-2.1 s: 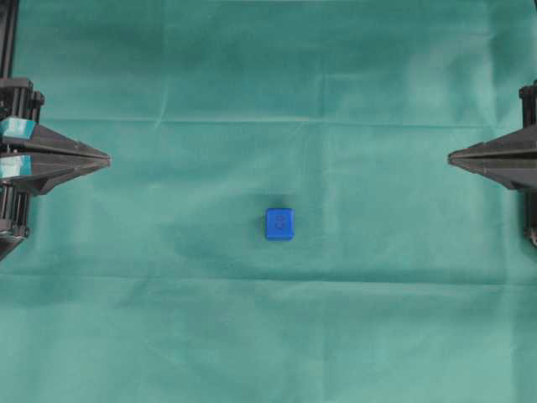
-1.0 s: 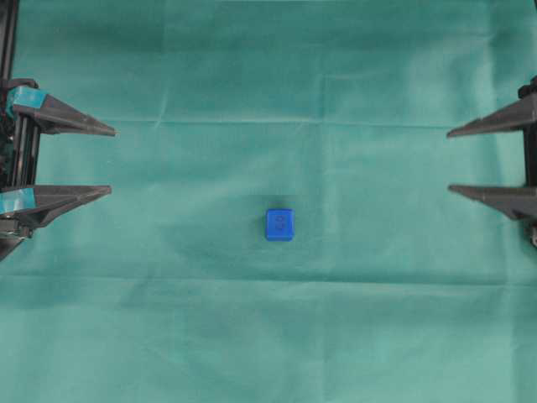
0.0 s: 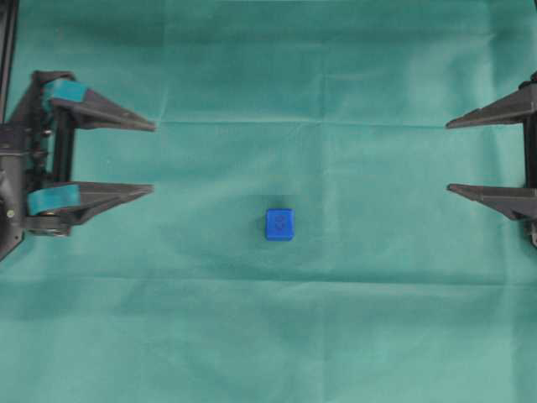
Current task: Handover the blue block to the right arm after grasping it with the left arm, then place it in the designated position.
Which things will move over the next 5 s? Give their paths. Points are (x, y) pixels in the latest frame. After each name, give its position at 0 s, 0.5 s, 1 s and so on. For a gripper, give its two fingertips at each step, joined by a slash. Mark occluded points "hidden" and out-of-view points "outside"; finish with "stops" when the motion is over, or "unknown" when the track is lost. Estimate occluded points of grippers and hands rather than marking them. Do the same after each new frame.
robot's left gripper: (160, 113)/(153, 194) (255, 116)/(252, 197) (298, 113)/(296, 196) (300, 135)/(299, 210) (299, 149)/(299, 219) (294, 152)/(295, 221) (295, 153)/(296, 222) (297, 152)/(298, 222) (295, 162)/(295, 230) (286, 178)/(289, 239) (292, 188)/(294, 245)
robot's right gripper: (463, 193)/(457, 115) (459, 193)/(454, 116) (457, 194)/(452, 117) (457, 194)/(452, 117) (451, 195)/(446, 119) (449, 195)/(445, 120) (449, 196)/(444, 120) (448, 196)/(443, 121) (447, 196)/(442, 121) (442, 198)/(437, 124) (437, 199)/(433, 125)

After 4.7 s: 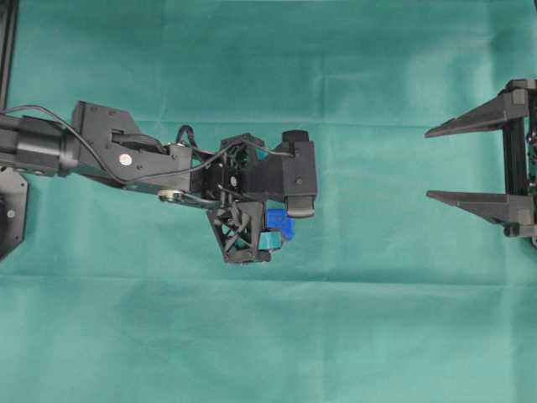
blue block: (279, 224) (279, 224) (280, 224) (280, 224) (282, 223) (288, 219) (295, 215) (298, 205) (299, 193) stops
robot's left gripper: (288, 183)/(290, 242) (292, 191)/(294, 247) (287, 196)/(289, 249) (287, 210)/(288, 235) (287, 210)/(288, 235) (294, 203)/(295, 231) (302, 200)/(302, 230) (308, 189)/(308, 223) (308, 178)/(307, 214) stops

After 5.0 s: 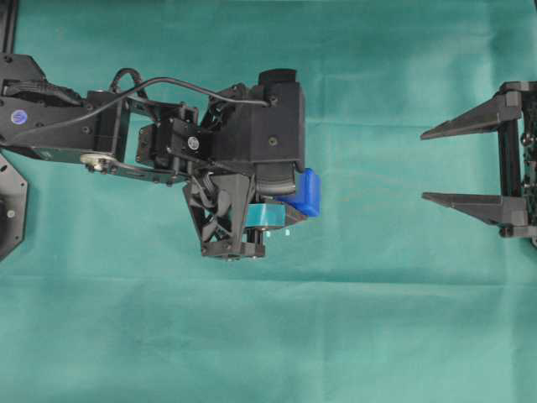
blue block: (299, 193) (292, 191) (282, 187) (243, 174) (234, 172) (227, 171) stops
robot's left gripper: (308, 177)/(307, 214) (308, 177)/(307, 214) (296, 173)/(294, 210) (255, 156)/(252, 195) (242, 153)/(239, 192) stops
robot's right gripper: (435, 199)/(431, 126) (435, 199)/(431, 126) (435, 199)/(431, 126) (436, 199)/(432, 125) (436, 199)/(432, 123) (437, 198)/(433, 120) (436, 190)/(438, 107) (433, 192)/(441, 130) (432, 192)/(443, 142) (433, 192)/(444, 142) (422, 192)/(429, 143)

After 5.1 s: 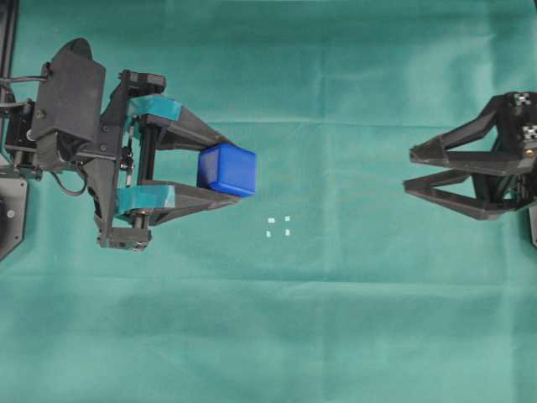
blue block: (227, 170) (227, 170) (227, 170) (226, 169) (226, 168) (226, 167) (226, 166) (225, 165) (237, 164) (272, 165) (282, 167)
robot's left gripper: (242, 152)/(239, 191) (242, 152)/(239, 191) (241, 152)/(238, 191) (241, 153)/(238, 191) (241, 153)/(238, 191) (241, 151)/(238, 189) (241, 151)/(238, 190) (241, 139)/(233, 222) (225, 137)/(217, 219) (216, 138)/(207, 220) (216, 138)/(207, 220)
robot's right gripper: (415, 192)/(422, 143) (366, 193)/(362, 147) (287, 196)/(268, 157) (239, 197)/(213, 160) (238, 193)/(215, 160) (236, 188)/(218, 159) (237, 187)/(219, 157) (236, 185)/(218, 155) (251, 185)/(234, 156) (288, 188)/(276, 157) (298, 192)/(287, 161)

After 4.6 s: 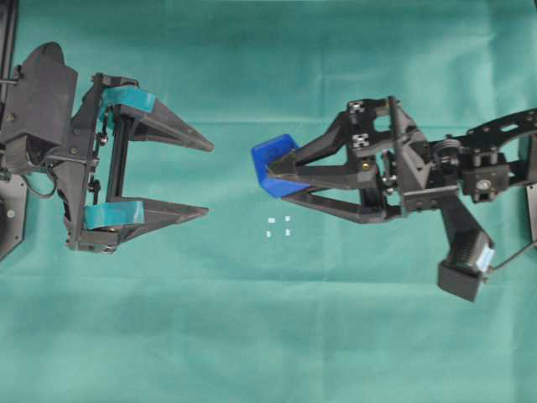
blue block: (280, 165) (283, 167) (285, 169) (289, 170) (294, 170) (294, 168) (294, 167) (294, 167) (295, 164) (307, 168) (329, 187)
robot's right gripper: (295, 190)/(283, 160) (298, 192)/(287, 161) (298, 193)/(287, 160) (297, 195)/(290, 144) (300, 191)/(297, 140) (300, 190)/(298, 138) (300, 189)/(298, 138) (300, 189)/(298, 138) (300, 188)/(299, 137) (306, 185)/(310, 139) (328, 206)/(335, 167)

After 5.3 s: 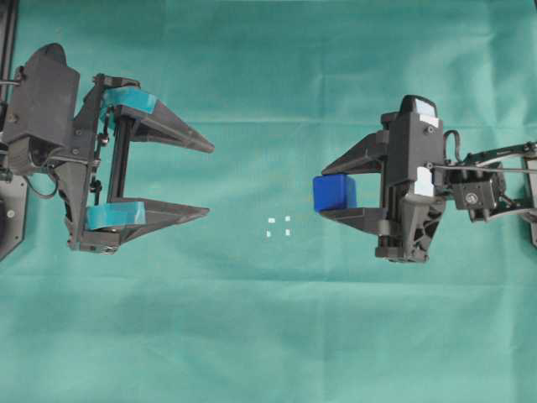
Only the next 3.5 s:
blue block: (335, 192) (331, 198) (312, 216) (295, 222) (277, 228) (271, 230) stops
robot's right gripper: (331, 208)/(337, 169) (326, 213)/(332, 175) (304, 231)/(309, 195) (282, 239)/(287, 205) (269, 241)/(274, 208) (263, 241)/(268, 209) stops

